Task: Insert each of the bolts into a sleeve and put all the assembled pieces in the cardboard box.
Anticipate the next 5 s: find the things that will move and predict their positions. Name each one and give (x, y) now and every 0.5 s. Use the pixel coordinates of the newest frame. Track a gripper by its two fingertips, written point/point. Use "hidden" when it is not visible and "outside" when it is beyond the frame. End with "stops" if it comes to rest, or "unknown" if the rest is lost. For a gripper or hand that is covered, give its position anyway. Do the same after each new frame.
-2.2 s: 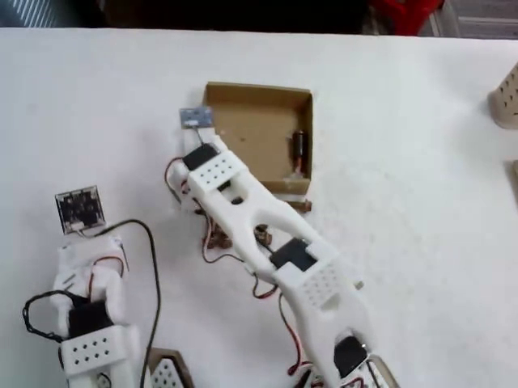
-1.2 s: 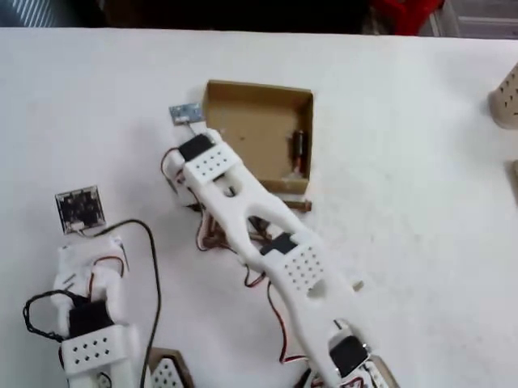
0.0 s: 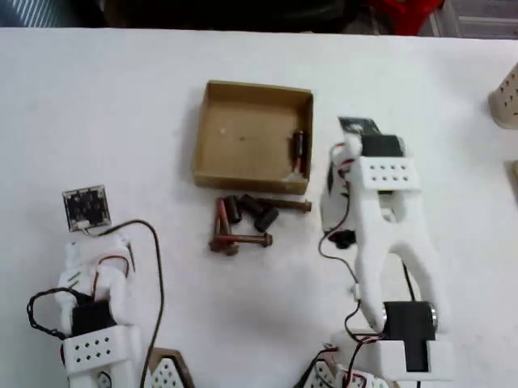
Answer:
black sleeve: (343, 238) (370, 258) (391, 272) (400, 277) hidden hidden hidden hidden hidden hidden hidden
rusty bolt: (244, 239) (244, 239) (244, 239) (244, 239) hidden hidden hidden hidden hidden hidden (160, 216)
left gripper: (102, 253)/(111, 252) (114, 239)/(126, 239) (153, 221)/(166, 226) (226, 211)/(237, 227) (246, 230)/(251, 250) (249, 231)/(254, 250) (247, 226)/(252, 241) (243, 216)/(248, 227) (239, 206)/(244, 213) (199, 206)/(206, 211) (160, 209)/(169, 212)
right gripper: (337, 239)/(350, 238) (364, 258)/(377, 259) (385, 271)/(398, 274) (396, 277)/(409, 281) (400, 280)/(413, 284) stops

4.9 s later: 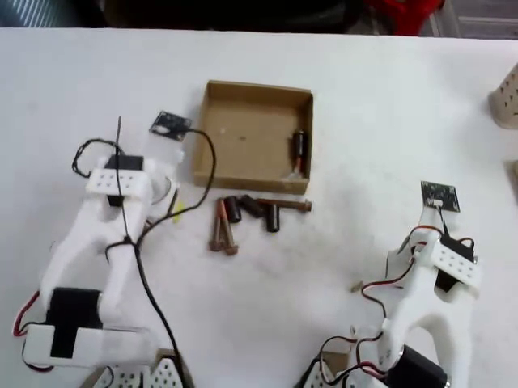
black sleeve: hidden hidden hidden hidden hidden hidden (289, 135) (265, 140) (250, 172) (247, 186) (245, 200)
rusty bolt: (161, 214) (157, 222) (154, 229) (152, 229) (150, 227) (150, 227) (150, 227) (150, 227) (149, 225) (147, 217) (145, 209)
left gripper: (160, 209)/(169, 212) (159, 212)/(168, 215) (158, 214)/(167, 218) (155, 214)/(164, 217) (151, 213)/(160, 216) (151, 213)/(160, 216) (151, 213)/(160, 216) (151, 213)/(160, 216) (150, 212)/(160, 214) (147, 205)/(157, 207) (145, 198)/(154, 200)
right gripper: (398, 281)/(411, 285) (398, 281)/(411, 285) (398, 281)/(411, 285) (392, 263)/(405, 264) (372, 226)/(385, 225) (322, 172)/(335, 169) (283, 138)/(297, 135) (257, 145)/(272, 141) (242, 177)/(257, 173) (239, 191)/(255, 187) (237, 205)/(253, 201)

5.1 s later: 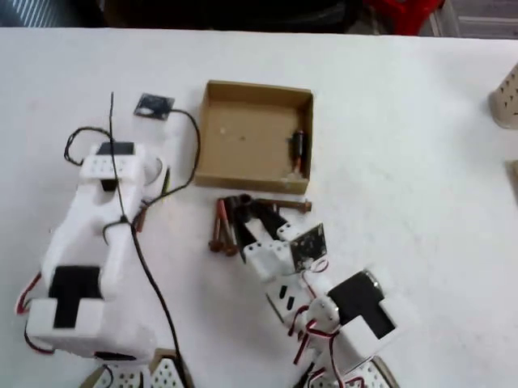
rusty bolt: (144, 207) (181, 172) (218, 137) (225, 141) (225, 154) (229, 159) (234, 162) (244, 162) stops
left gripper: (144, 196)/(154, 199) (179, 162)/(192, 166) (214, 128)/(230, 133) (223, 131)/(240, 136) (226, 144)/(243, 147) (228, 151)/(245, 153) (231, 156)/(248, 159) (241, 158)/(258, 161) stops

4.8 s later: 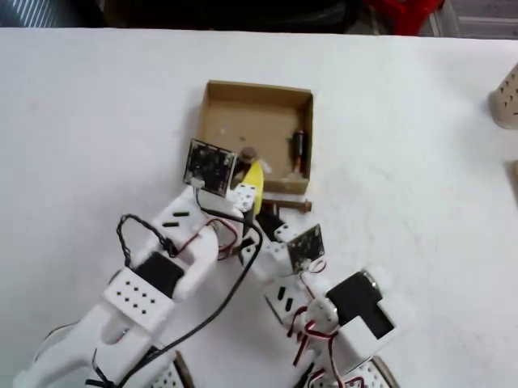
black sleeve: hidden hidden hidden hidden (252, 205) (252, 206) (252, 206) (260, 199) (272, 189) (280, 163) (286, 133)
rusty bolt: (244, 162) (245, 167) (244, 182) (247, 197) (251, 201) (251, 202) (252, 203) (260, 196) (272, 185) (280, 161) (286, 134)
left gripper: (241, 158)/(258, 161) (242, 164)/(258, 168) (241, 178)/(257, 182) (240, 192)/(260, 198) (242, 195)/(282, 213) (201, 186)/(230, 197) (157, 177)/(172, 179) (137, 194)/(147, 194) (125, 221)/(135, 221) (124, 228)/(133, 228) (126, 229)/(135, 229)
right gripper: (235, 208)/(251, 204) (241, 206)/(257, 202) (241, 206)/(257, 202) (241, 207)/(257, 203) (243, 206)/(260, 202) (244, 206)/(260, 202) (244, 206)/(261, 203) (252, 199)/(269, 196) (263, 189)/(281, 187) (272, 164)/(289, 162) (278, 135)/(294, 133)

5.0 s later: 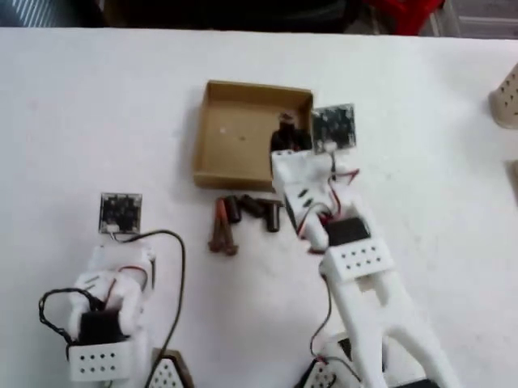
black sleeve: (287, 131) (284, 118) hidden hidden hidden (282, 136) (282, 136) (282, 136) hidden hidden (282, 136)
rusty bolt: (287, 132) (285, 124) (284, 148) (284, 146) (284, 146) (284, 146) (284, 146) (284, 146) hidden (284, 146) (284, 146)
black sleeve: (273, 218) (273, 218) (273, 218) (273, 218) (273, 218) (273, 218) (273, 218) (273, 218) (273, 218) (279, 223) (287, 231)
right gripper: (278, 133)/(295, 131) (278, 122)/(292, 120) (277, 136)/(291, 133) (274, 136)/(291, 133) (279, 136)/(297, 133) (293, 179)/(311, 175) (299, 206)/(317, 202) (281, 214)/(299, 210) (267, 218)/(285, 214) (272, 225)/(287, 222) (294, 236)/(308, 234)

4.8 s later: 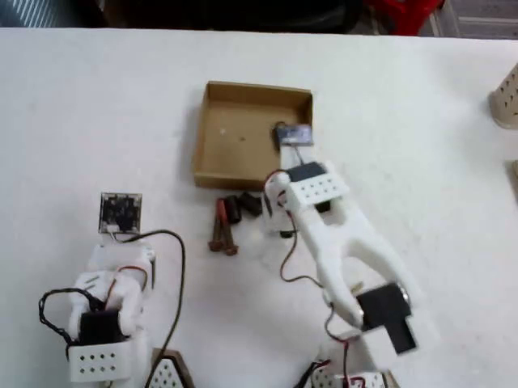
rusty bolt with red tip: (227, 228) (227, 228) (227, 228) (227, 228) (227, 228) (227, 228) (225, 228) (214, 232) (191, 240) stops
rusty bolt: (217, 226) (217, 226) (217, 226) (217, 226) (217, 226) (217, 226) (216, 226) (206, 228) (175, 237) hidden hidden
left gripper: (126, 230)/(135, 230) (130, 221)/(141, 222) (134, 213)/(147, 215) (169, 211)/(183, 215) (211, 213)/(225, 219) (219, 215)/(237, 221) (219, 214)/(241, 221) (206, 210)/(230, 216) (173, 214)/(194, 219) (170, 224)/(186, 235) (168, 234)/(178, 251)
right gripper: (281, 233)/(295, 230) (314, 241)/(327, 239) (346, 249)/(359, 248) (365, 255)/(378, 255) stops

